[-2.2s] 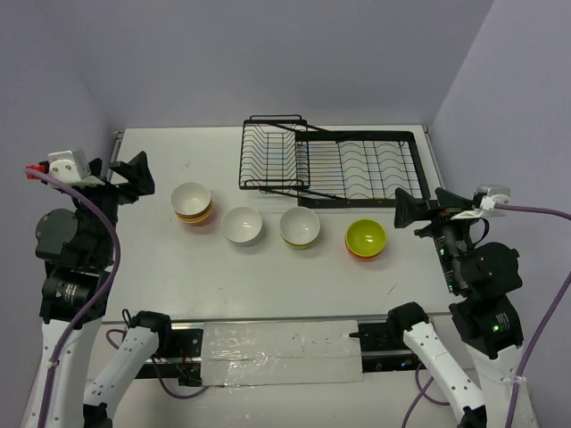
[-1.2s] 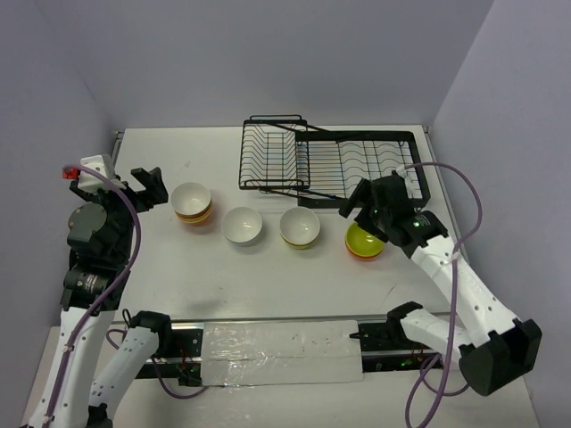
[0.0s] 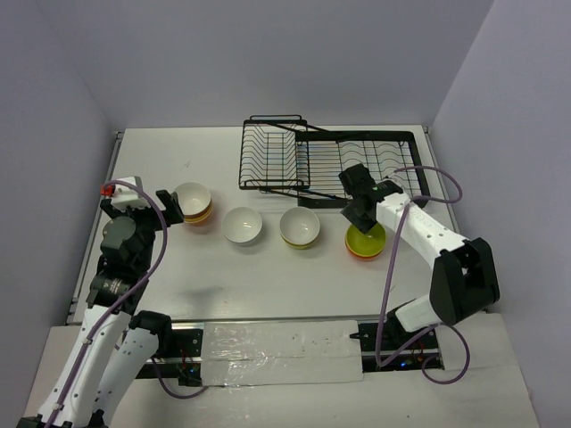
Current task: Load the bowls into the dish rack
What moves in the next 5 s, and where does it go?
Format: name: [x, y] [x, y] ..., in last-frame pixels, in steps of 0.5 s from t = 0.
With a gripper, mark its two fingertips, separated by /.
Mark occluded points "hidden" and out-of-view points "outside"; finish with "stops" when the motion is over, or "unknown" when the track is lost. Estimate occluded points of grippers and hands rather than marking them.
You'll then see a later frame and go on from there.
lime green bowl: [366, 238] [366, 238] [368, 238] [365, 223] [361, 197] [373, 145] [373, 128] [374, 129] [379, 133] [380, 137] [383, 138]
robot's right gripper: [350, 218]/[361, 228] [353, 222]/[360, 228] [356, 224]/[358, 225] [356, 218]/[356, 219] [349, 184]/[350, 185] [365, 135]/[366, 135] [374, 118]/[374, 119] [378, 121]/[378, 121] [384, 124]/[384, 125] [385, 131]/[385, 131] [387, 132]/[387, 133]

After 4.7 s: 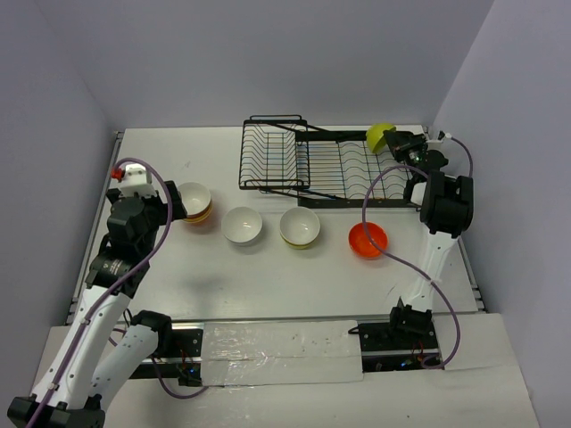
lime green bowl: [381, 137] [384, 139] [388, 142] stops
red-orange bowl: [368, 240] [368, 240] [368, 240] [368, 240] [368, 240] [368, 240] [368, 240] [368, 240] [368, 240] [363, 217] [369, 174]
robot's left gripper: [144, 198]/[179, 193] [142, 197]/[178, 191] [142, 197]/[178, 191] [141, 198]/[176, 192] [138, 198]/[174, 192] [127, 209]/[162, 197] [125, 217]/[158, 204] stops
robot's right gripper: [386, 130]/[386, 131] [389, 133]/[389, 133] [392, 134]/[392, 137] [392, 130]/[394, 140] [394, 124]/[401, 136] [364, 152]/[384, 160] [344, 222]/[364, 224] [343, 237]/[354, 237] [345, 239]/[351, 239] [347, 218]/[347, 218] [362, 162]/[362, 162]

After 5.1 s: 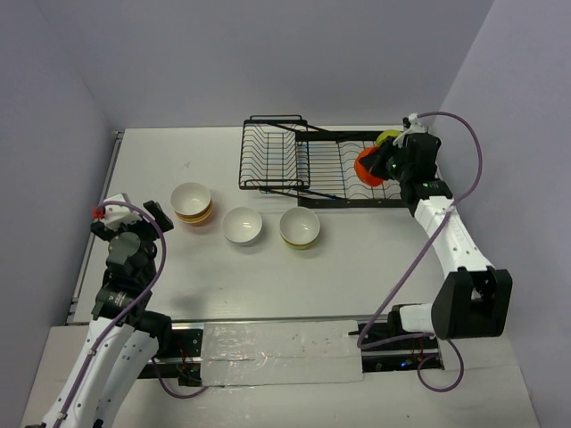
red-orange bowl: [371, 166] [373, 149] [377, 149] [381, 150] [382, 153] [384, 156] [386, 156] [392, 159] stops
robot's left gripper: [124, 217]/[157, 203] [125, 217]/[158, 204] [127, 219]/[159, 207] [127, 219]/[159, 207] [125, 219]/[158, 206] [124, 219]/[157, 206] [124, 219]/[157, 206] [124, 219]/[156, 206] [124, 219]/[157, 206] [128, 219]/[161, 206] [143, 216]/[174, 203]
robot's right gripper: [362, 159]/[362, 159] [372, 142]/[372, 142] [380, 140]/[380, 140] [383, 145]/[383, 145] [386, 149]/[386, 149] [387, 150]/[387, 150] [390, 148]/[390, 148] [392, 151]/[392, 153] [395, 144]/[397, 152] [388, 148]/[397, 159] [362, 160]/[384, 167]

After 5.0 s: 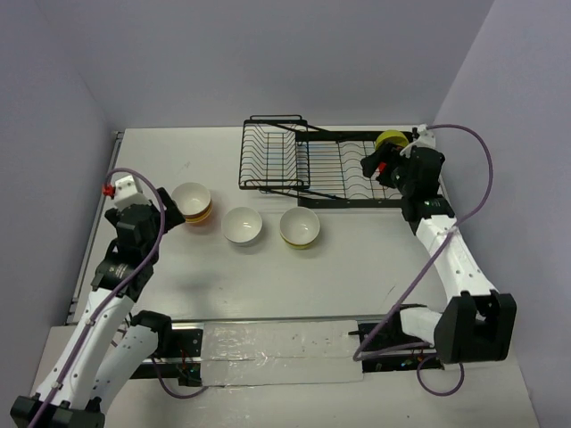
white bowl with flower pattern: [300, 226] [300, 226] [300, 226] [300, 226] [300, 226] [298, 228] [300, 214] [336, 191] [369, 175] [385, 161] [386, 168]
robot's left gripper: [143, 216]/[174, 203] [157, 218]/[186, 204] [147, 220]/[177, 207] [144, 220]/[175, 207] [144, 219]/[175, 207] [144, 219]/[175, 207] [144, 219]/[175, 206] [144, 218]/[175, 206] [142, 209]/[173, 196] stops
robot's right gripper: [362, 160]/[384, 167] [316, 201]/[341, 193] [279, 233]/[296, 221] [276, 237]/[283, 232] [282, 236]/[284, 235] [282, 235]/[282, 235] [284, 220]/[284, 220] [337, 184]/[337, 184] [373, 167]/[373, 167] [387, 154]/[387, 154] [390, 164]/[390, 164]

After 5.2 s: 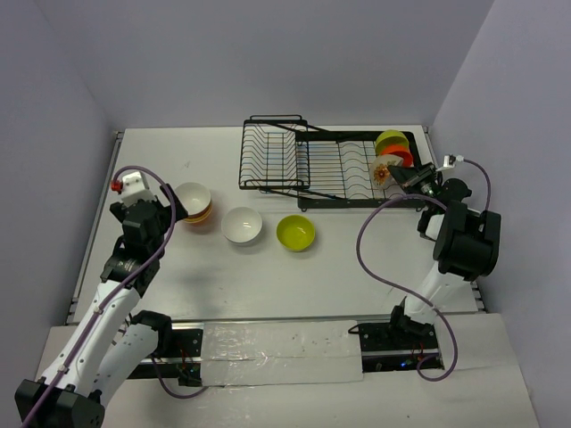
white bowl with flower pattern: [386, 171] [386, 173] [389, 172] [394, 173] [399, 176] stops
robot's left gripper: [144, 209]/[175, 197] [144, 210]/[176, 198] [146, 208]/[177, 195] [147, 206]/[178, 193] [146, 205]/[178, 193] [146, 205]/[177, 192] [143, 215]/[172, 200] [137, 218]/[167, 203] stops
robot's right gripper: [390, 166]/[390, 166] [390, 167]/[390, 167] [392, 166]/[392, 166] [397, 166]/[397, 167] [399, 166]/[400, 172] [399, 162]/[408, 172] [325, 193]/[344, 188] [286, 246]/[300, 233] [275, 246]/[284, 237] [278, 247]/[282, 244] [284, 240]/[284, 240]

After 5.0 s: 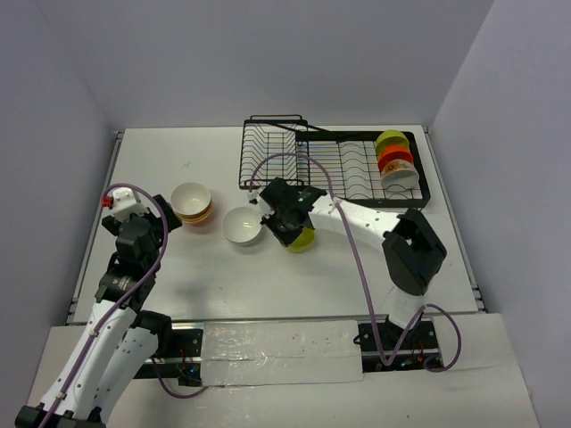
lime green bowl: [296, 233] [319, 177] [336, 138] [336, 133] [336, 128] [342, 137] [342, 137] [343, 140] [348, 140] [354, 145] [354, 145]
robot's right gripper: [283, 242]/[283, 242] [301, 184]/[301, 184] [331, 136]/[331, 136] [332, 126]/[332, 126] [334, 119]/[334, 119] [341, 129]/[341, 129] [342, 128]/[342, 128] [343, 132]/[343, 132] [347, 133]/[347, 134] [343, 135]/[349, 143] [334, 126]/[348, 131]

